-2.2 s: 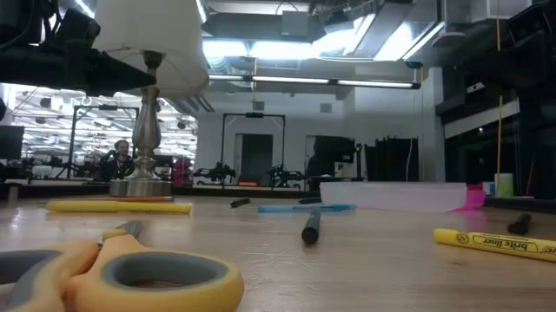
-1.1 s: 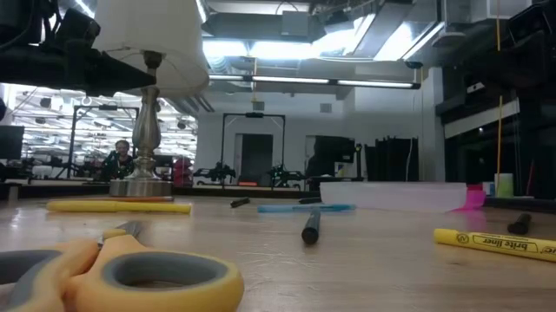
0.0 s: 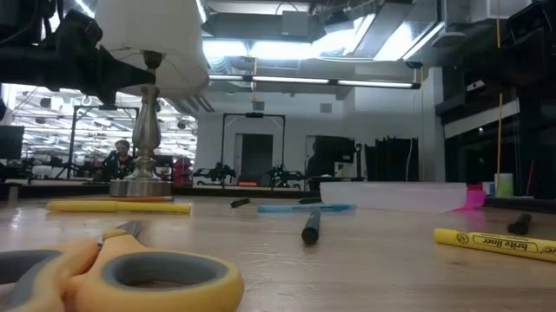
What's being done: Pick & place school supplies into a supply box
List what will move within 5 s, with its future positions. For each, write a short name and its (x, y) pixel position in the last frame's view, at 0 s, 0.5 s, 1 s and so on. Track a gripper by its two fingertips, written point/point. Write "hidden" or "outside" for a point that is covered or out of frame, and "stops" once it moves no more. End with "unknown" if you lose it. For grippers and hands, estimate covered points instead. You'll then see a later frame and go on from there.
robot's left gripper: (154, 77)/(154, 77) (148, 69)/(148, 69) (149, 70)/(149, 70) (157, 71)/(157, 71) (167, 66)/(166, 66) (172, 63)/(172, 62) (169, 71)/(169, 70) (172, 71)/(172, 71) (185, 63)/(185, 63) (203, 70)/(203, 70) (209, 70)/(209, 70)
robot's right gripper: (468, 59)/(466, 61) (461, 65)/(461, 65) (443, 70)/(443, 70) (410, 55)/(409, 55) (387, 63)/(386, 64) (386, 62)/(385, 63) (389, 59)/(389, 59) (391, 80)/(391, 81) (440, 98)/(439, 98) (456, 105)/(450, 107) (483, 117)/(467, 119)

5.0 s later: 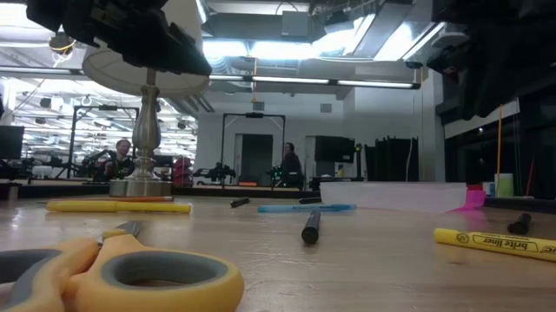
black marker: (520, 224) (520, 224) (520, 224) (520, 224) (520, 224) (519, 223) (507, 198) (488, 164) (455, 123) (421, 82) (377, 83)
robot's right gripper: (483, 117)/(467, 119) (520, 151)/(491, 151) (544, 195)/(512, 188) (550, 232)/(513, 220) outside/(516, 226) (548, 238)/(531, 235) (536, 229)/(526, 227) (499, 166)/(491, 167) (470, 79)/(463, 82) (422, 85)/(418, 87) (374, 82)/(372, 83)

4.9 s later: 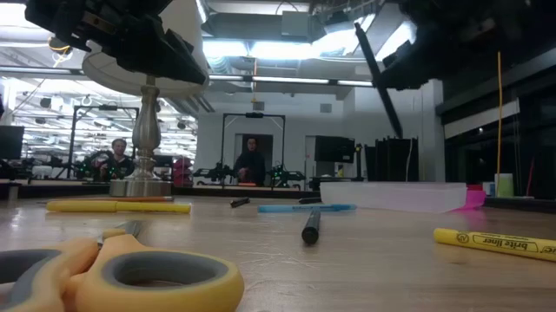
black marker: (379, 81) (372, 94) (375, 111) (381, 128) (386, 145) (391, 167) hidden hidden hidden hidden hidden
robot's right gripper: (377, 82)/(375, 83) (365, 91)/(365, 93) (368, 101)/(369, 102) (385, 126)/(386, 127) (386, 146)/(387, 147) (391, 177)/(392, 177) (395, 197)/(396, 197) (395, 197)/(397, 197) (397, 197)/(400, 196) (387, 154)/(390, 155) (387, 102)/(386, 106)

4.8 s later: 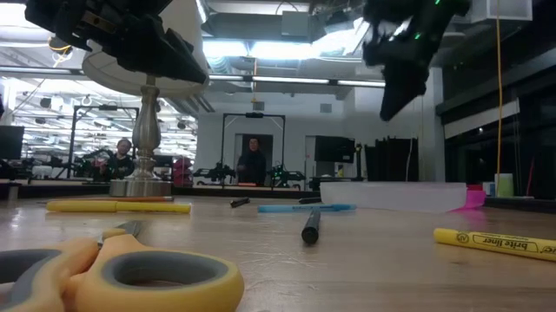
robot's right gripper: (382, 117)/(384, 119) (428, 104)/(423, 108) (488, 95)/(487, 96) (527, 86)/(521, 88) (550, 131)/(548, 131) outside outside outside outside outside outside

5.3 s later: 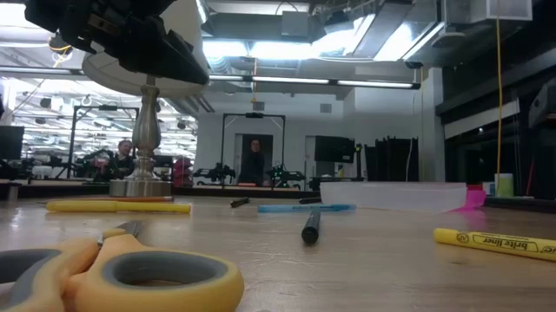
black pen: hidden hidden hidden hidden hidden hidden hidden hidden (377, 105) (363, 98) (353, 93)
robot's right gripper: outside outside outside outside outside outside outside (491, 108)/(483, 110) (399, 109)/(394, 110) (370, 107)/(367, 108) (358, 119)/(357, 119)

